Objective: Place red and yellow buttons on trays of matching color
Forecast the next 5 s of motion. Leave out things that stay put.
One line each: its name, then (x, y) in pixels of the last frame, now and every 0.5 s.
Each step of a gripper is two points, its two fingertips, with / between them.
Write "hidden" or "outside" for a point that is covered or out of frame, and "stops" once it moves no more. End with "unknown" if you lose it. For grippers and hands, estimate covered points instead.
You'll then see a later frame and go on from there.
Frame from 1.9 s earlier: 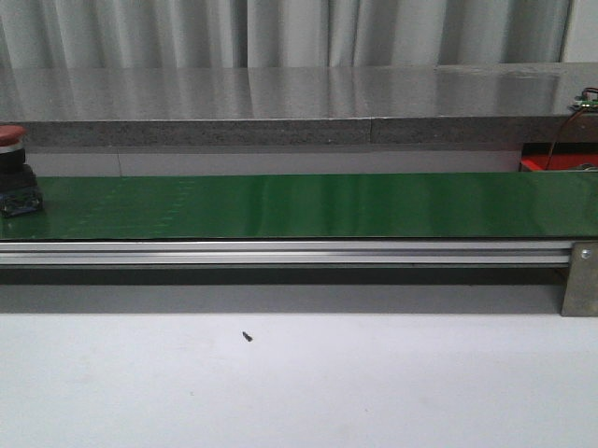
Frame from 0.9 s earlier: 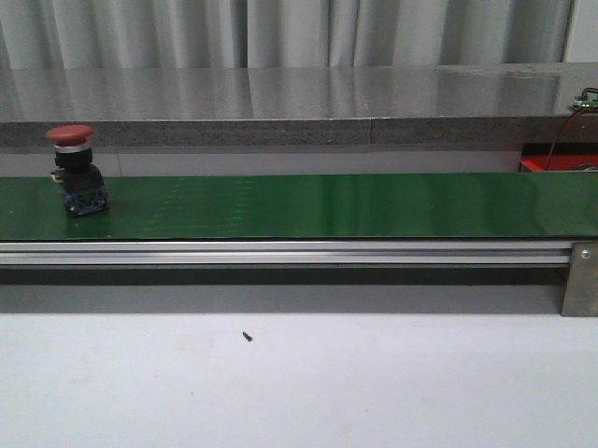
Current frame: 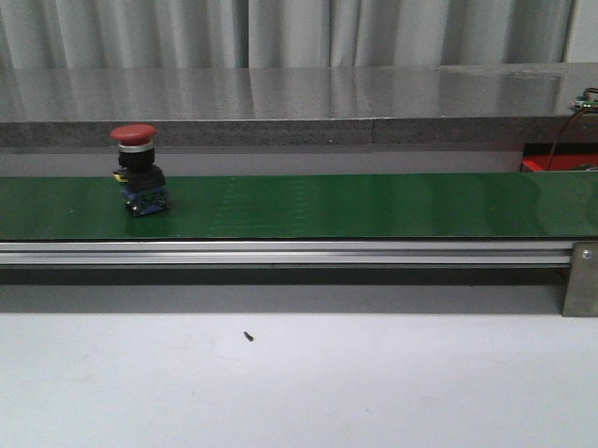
red push button: (140, 170) (173, 170) (206, 169) (240, 169) (276, 169) (312, 169) (348, 168) (385, 168) (422, 167) (460, 167) (508, 150)
red push button: hidden hidden hidden hidden hidden (18, 171) (51, 170) (85, 170) (119, 169) (155, 169) (192, 169)
robot's right gripper: outside outside outside outside outside outside outside outside (578, 27)/outside (467, 128)/(519, 133) (476, 153)/(505, 154)

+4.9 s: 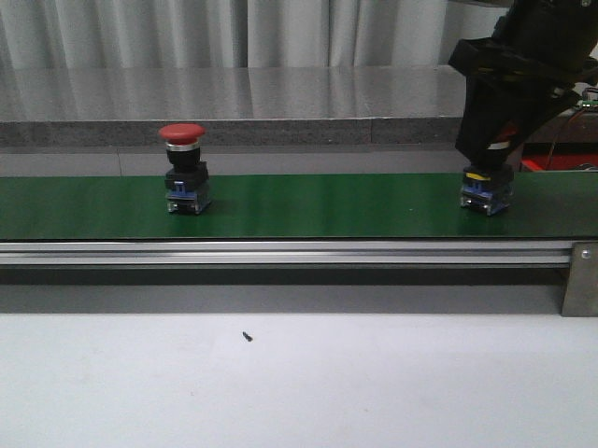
red push button: (491, 167) (583, 79) hidden hidden hidden hidden hidden hidden hidden hidden hidden
red push button: (186, 169) (219, 169) (251, 168) (289, 168) (326, 168) (365, 167) (404, 167) (441, 167) (478, 161) (510, 133) hidden
robot's right gripper: (472, 154)/(501, 154) (568, 60)/(596, 63) outside outside outside outside outside (487, 134)/(528, 135) (452, 149)/(489, 146) (489, 120)/(515, 118) outside

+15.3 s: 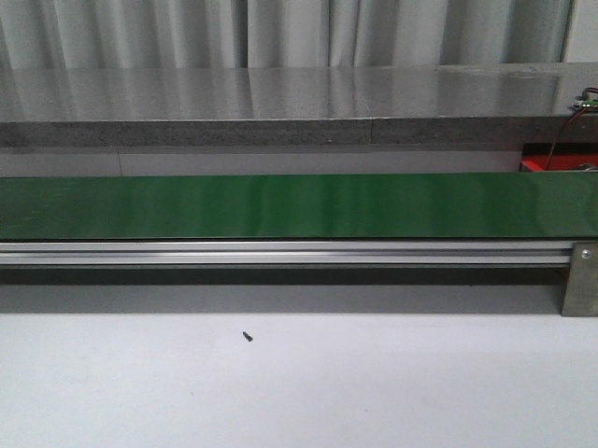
yellow push button: hidden hidden hidden (5, 182) (26, 175) (62, 175) (99, 175) (138, 175) (173, 175) (207, 175) (242, 175)

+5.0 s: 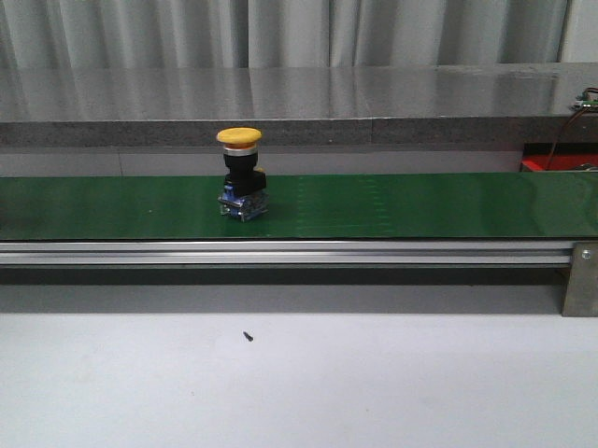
yellow push button: (242, 175) (278, 174) (314, 174) (350, 174) (385, 174) (424, 173) (463, 173) (487, 174) hidden hidden hidden
yellow push button: hidden hidden (20, 171) (44, 170) (76, 170) (111, 169) (147, 169) (182, 169) (215, 169) (244, 169) (278, 168)
robot's right gripper: outside outside outside outside outside (535, 71)/(594, 76) (451, 128)/(503, 129) (489, 154)/(521, 153) outside outside outside

